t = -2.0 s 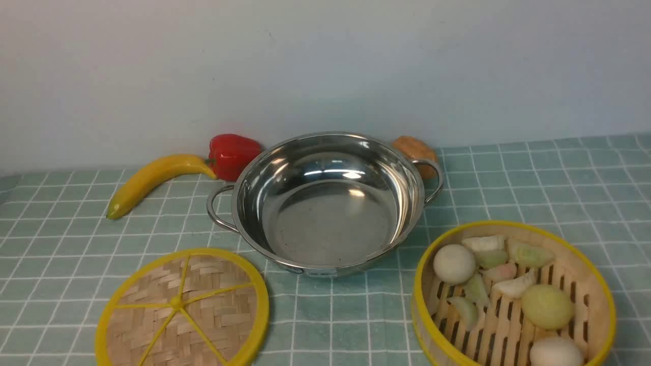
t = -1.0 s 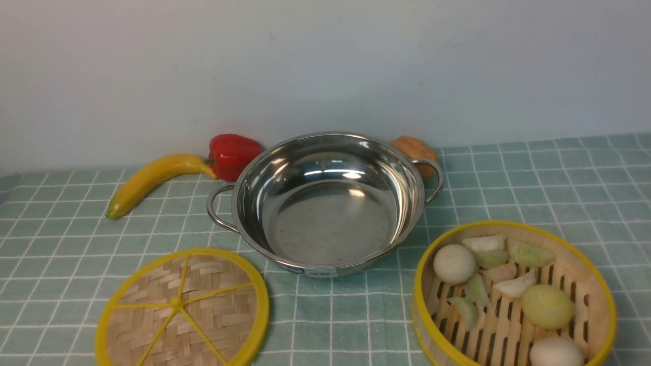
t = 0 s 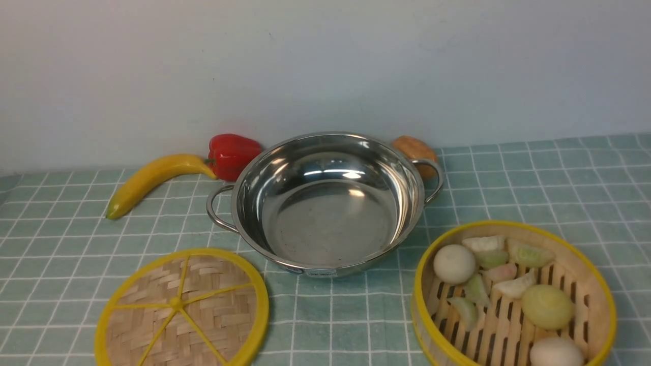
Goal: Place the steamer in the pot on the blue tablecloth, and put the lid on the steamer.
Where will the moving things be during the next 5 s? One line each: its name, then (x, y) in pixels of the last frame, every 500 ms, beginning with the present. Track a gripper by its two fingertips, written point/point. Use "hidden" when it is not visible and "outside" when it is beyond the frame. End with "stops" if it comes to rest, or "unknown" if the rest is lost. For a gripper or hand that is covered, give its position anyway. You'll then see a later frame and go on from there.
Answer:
yellow-rimmed bamboo steamer with food: (515, 303) (515, 303) (515, 303) (515, 303) (518, 306) (527, 313) (540, 305) (463, 245) (325, 158) (325, 192) (329, 197)
robot's left gripper: outside outside (42, 296)/(72, 293) (73, 318)/(100, 316) (76, 310)/(102, 308) (76, 310)/(102, 308) (76, 310)/(102, 308) (76, 308)/(102, 306) (77, 305)/(103, 303) (78, 299)/(104, 297) (81, 292)/(107, 290)
robot's right gripper: outside outside outside (630, 281)/outside (597, 291)/(618, 293) (603, 305)/(610, 306) (641, 323)/(649, 324) (568, 148)/(576, 149) (398, 135)/(403, 135) (389, 174)/(394, 174) (391, 182)/(397, 181)

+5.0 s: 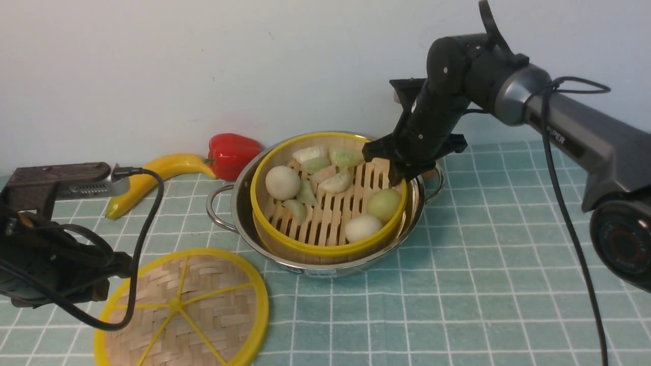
yellow-rimmed woven bamboo lid: (182, 314) (182, 314) (182, 314) (182, 314) (179, 312) (178, 311) (178, 311) (178, 311) (165, 297) (131, 260) (216, 172)
robot's left gripper: (81, 292)/(107, 290) (111, 271)/(134, 269) (148, 289)/(169, 285) (168, 315)/(187, 310) (141, 302)/(141, 302) (105, 239)/(105, 239) (162, 278)/(166, 277) (163, 297)/(188, 292) (168, 305)/(178, 303) (98, 283)/(110, 283) (195, 137)/(206, 137)
robot's right gripper: (391, 182)/(397, 181) (374, 178)/(395, 178) (375, 51)/(403, 54) outside outside outside outside stops

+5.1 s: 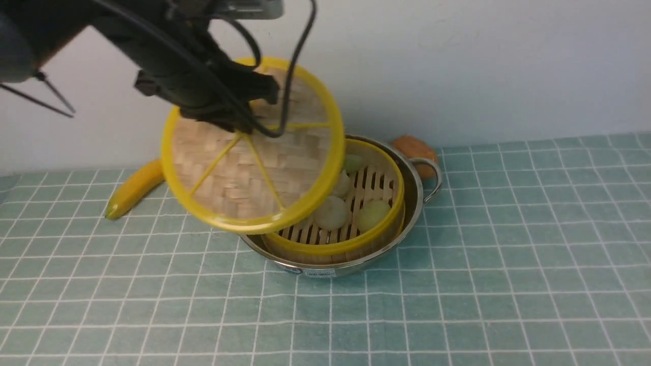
yellow-rimmed woven bamboo lid: (253, 145) (312, 168) (317, 186) (320, 195) (323, 194) stops
robot's left gripper: (243, 125)/(254, 126) (308, 142)/(318, 144) (311, 161)/(320, 162) (318, 166)/(328, 168) (325, 162)/(334, 164) (321, 161)/(331, 162) (323, 161)/(332, 162) (319, 161)/(336, 163) (303, 133)/(325, 137) outside (72, 132)/(108, 145)

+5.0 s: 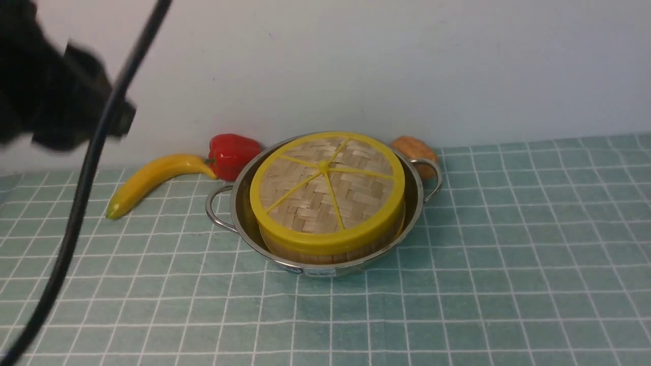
robot's left gripper: (79, 111)/(116, 123) (71, 311)/(103, 327) (67, 314)/(100, 331) outside outside/(28, 359) stops

